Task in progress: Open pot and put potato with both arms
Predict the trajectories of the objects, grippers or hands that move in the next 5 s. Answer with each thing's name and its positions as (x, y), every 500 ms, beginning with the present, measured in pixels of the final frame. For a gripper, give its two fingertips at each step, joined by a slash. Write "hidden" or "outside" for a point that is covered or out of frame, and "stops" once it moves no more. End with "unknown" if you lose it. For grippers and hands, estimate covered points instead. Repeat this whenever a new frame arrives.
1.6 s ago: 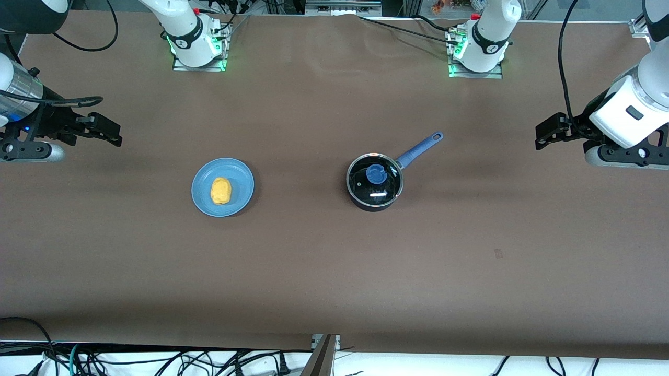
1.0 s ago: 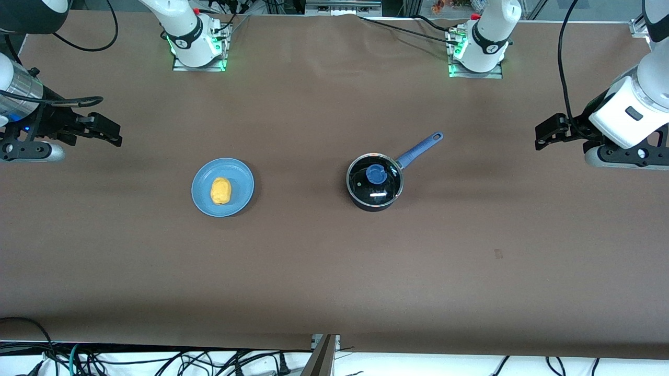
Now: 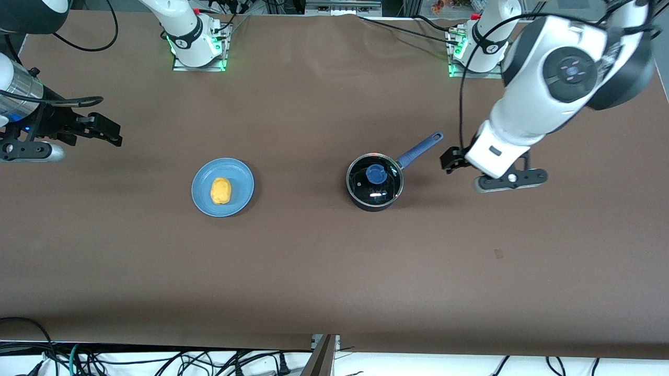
yellow potato: (221, 191) (221, 191) (221, 191) (221, 191) (221, 191) (221, 191) (221, 191) (222, 193) (224, 194) (227, 196) (240, 197)
robot's left gripper: (449, 169)/(486, 165) (413, 179)/(445, 171) (385, 178)/(415, 168) (372, 179)/(400, 170) (365, 180)/(394, 172) (363, 182)/(391, 175) (363, 181)/(390, 175) (363, 180)/(390, 174) (364, 180)/(388, 175) (367, 179)/(384, 176) (370, 179)/(383, 177)
robot's right gripper: (77, 141)/(118, 142) (79, 142)/(120, 143) (115, 159)/(155, 157) (148, 180)/(183, 177) (180, 196)/(211, 194) (198, 195)/(226, 194) (203, 193)/(230, 193) (209, 193)/(226, 193) (212, 196)/(229, 196) (216, 200)/(234, 199) (231, 199)/(249, 200)

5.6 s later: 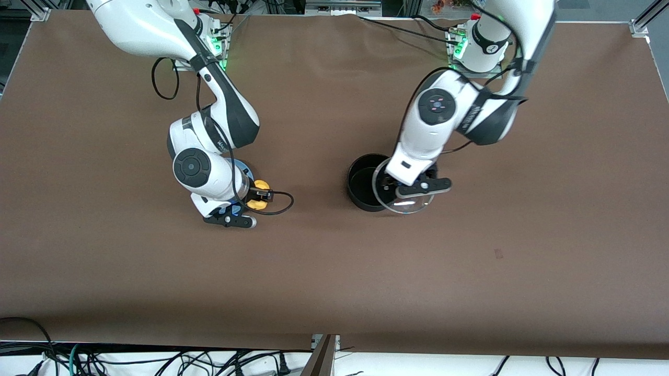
yellow potato: (258, 194) (304, 192) (351, 188) (369, 185) (373, 189) (378, 189) stops
glass lid with blue knob: (402, 186) (466, 183) (492, 183) (498, 189) (503, 192) (506, 195) (507, 197) stops
robot's left gripper: (395, 185)/(409, 183) (458, 183)/(474, 182) (487, 184)/(502, 183) (492, 189)/(506, 190) (497, 192)/(510, 193) (500, 196)/(512, 197) (504, 197)/(516, 198) (503, 197)/(524, 199) (511, 200)/(536, 202) (538, 197)/(566, 198) (557, 190)/(588, 190)
robot's right gripper: (248, 197)/(266, 199) (295, 192)/(311, 197) (345, 185)/(362, 190) (362, 182)/(379, 185) (359, 176)/(382, 182) (319, 175)/(350, 180) (206, 174)/(241, 167) (118, 164)/(160, 158) (53, 134)/(99, 133) (64, 135)/(107, 133) (63, 136)/(107, 133)

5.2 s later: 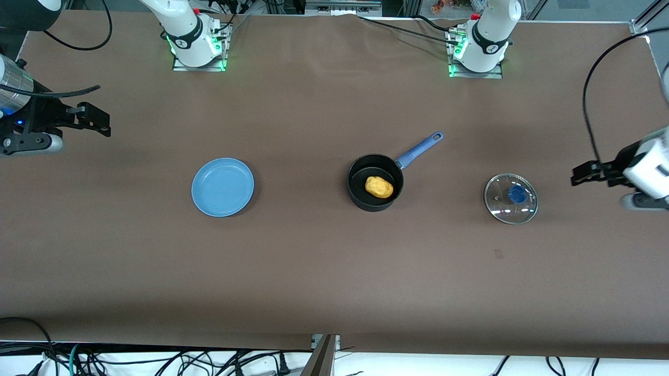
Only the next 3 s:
robot's left gripper: (572, 182)/(605, 183) (589, 163)/(631, 163) (564, 154)/(608, 153) (553, 152)/(596, 151) (550, 139)/(594, 138) (551, 140)/(594, 138) (550, 146)/(592, 144)

